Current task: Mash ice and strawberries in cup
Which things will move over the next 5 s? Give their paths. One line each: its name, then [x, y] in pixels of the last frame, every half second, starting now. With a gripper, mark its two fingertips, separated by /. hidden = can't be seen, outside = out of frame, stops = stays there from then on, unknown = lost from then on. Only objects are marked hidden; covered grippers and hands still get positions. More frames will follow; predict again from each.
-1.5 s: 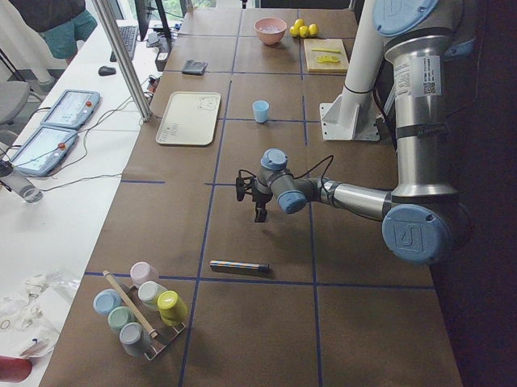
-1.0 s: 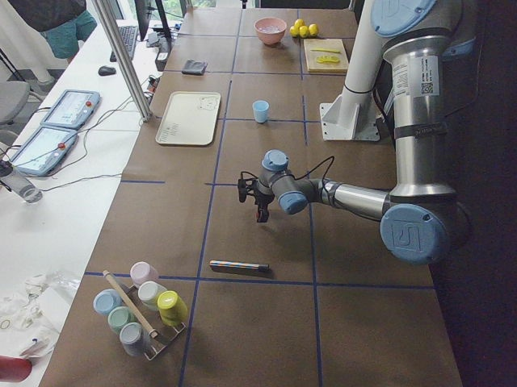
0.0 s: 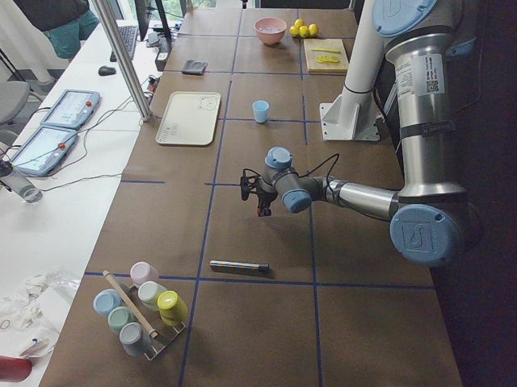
robot's left gripper: [261, 215]/[260, 209] [260, 182]/[259, 176] [262, 130]/[261, 124] [264, 108]/[263, 103] [263, 105]/[261, 100] [259, 107]/[258, 102] [260, 106]/[257, 94] [252, 112]/[251, 98] [233, 145]/[236, 130] [215, 192]/[221, 175] [212, 229]/[218, 208]

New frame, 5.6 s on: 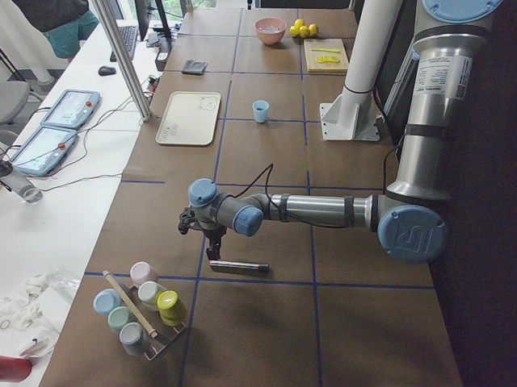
steel muddler with black tip: [239, 267] [239, 267] [239, 267] [239, 267] [239, 267] [239, 267] [239, 267] [238, 266] [236, 263] [231, 255] [210, 214]
robot's left gripper: [218, 258]/[224, 236] [220, 274]/[226, 251] [220, 277]/[224, 253] [219, 275]/[223, 252] [219, 274]/[223, 251] [222, 273]/[226, 250] [225, 275]/[229, 253] [225, 274]/[228, 256] [225, 268]/[226, 261] [217, 259]/[218, 252] [196, 215]/[199, 209]

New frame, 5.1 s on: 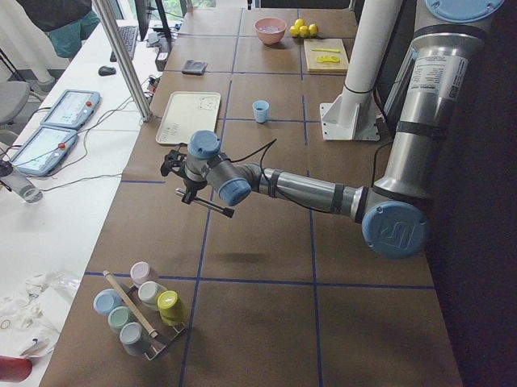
steel muddler with black tip: [204, 202] [210, 161] [216, 120] [225, 95] [237, 85] [250, 76] [252, 75] [253, 75] [254, 76] [254, 80] [253, 84]
robot's left gripper: [189, 199]/[192, 193] [184, 155]/[188, 150] [197, 114]/[201, 109] [222, 82]/[225, 76] [234, 68]/[238, 63] [240, 70]/[243, 65] [246, 73]/[249, 68] [246, 69]/[250, 65] [247, 70]/[250, 66] [246, 75]/[249, 71] [245, 77]/[249, 73]

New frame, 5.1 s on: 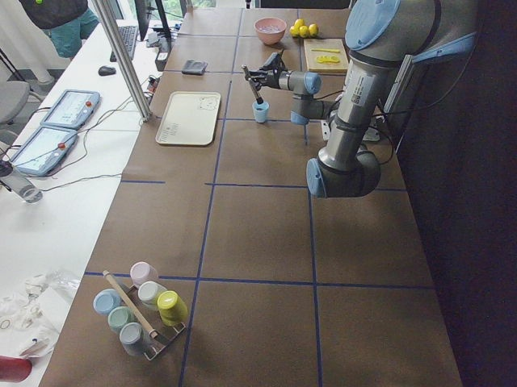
steel muddler with black tip: [253, 85] [253, 88] [253, 90] [253, 93] [254, 94] [254, 95] [254, 92] [254, 88] [239, 91] [225, 94] [210, 97]
robot's left gripper: [245, 78]/[249, 74] [245, 81]/[248, 77] [246, 84]/[249, 80] [246, 87]/[249, 83] [247, 87]/[250, 84] [247, 88]/[250, 84] [247, 89]/[250, 85] [247, 81]/[250, 77] [243, 62]/[246, 58] [225, 61]/[229, 56] [199, 91]/[202, 87]

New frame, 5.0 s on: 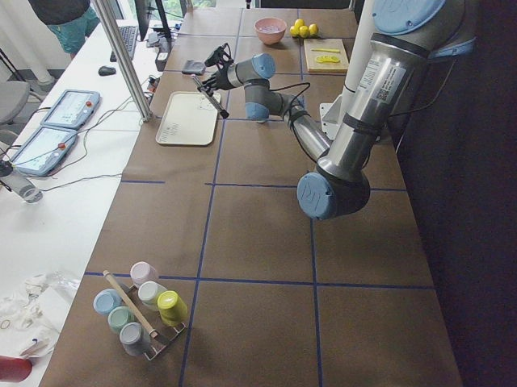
steel muddler with black tip: [210, 97] [222, 133] [234, 170] [242, 207] [247, 241] [244, 252] [240, 263] [239, 268] stops
robot's left gripper: [198, 92]/[202, 87] [198, 134]/[201, 129] [220, 173]/[221, 167] [227, 212]/[229, 207] [232, 247]/[233, 240] [230, 258]/[231, 251] [225, 267]/[226, 260] [224, 271]/[225, 263] [223, 274]/[225, 260] [219, 272]/[224, 249] [214, 263]/[220, 239]

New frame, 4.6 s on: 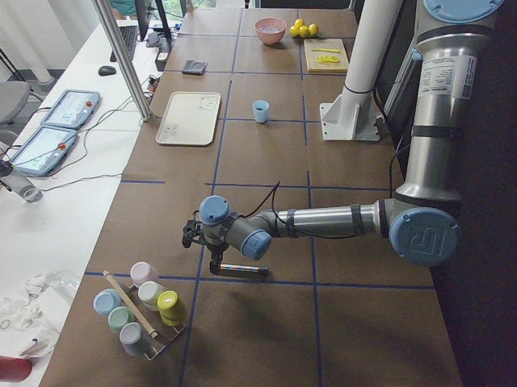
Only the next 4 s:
robot's left gripper: [218, 270]/[223, 246] [212, 265]/[219, 241] [211, 276]/[220, 250] [218, 284]/[225, 255] [220, 293]/[225, 262] stops
robot's right gripper: [247, 10]/[246, 3] [249, 11]/[248, 4] [249, 11]/[248, 4] [249, 11]/[249, 4] [251, 9]/[251, 3] [255, 6]/[256, 0] stops

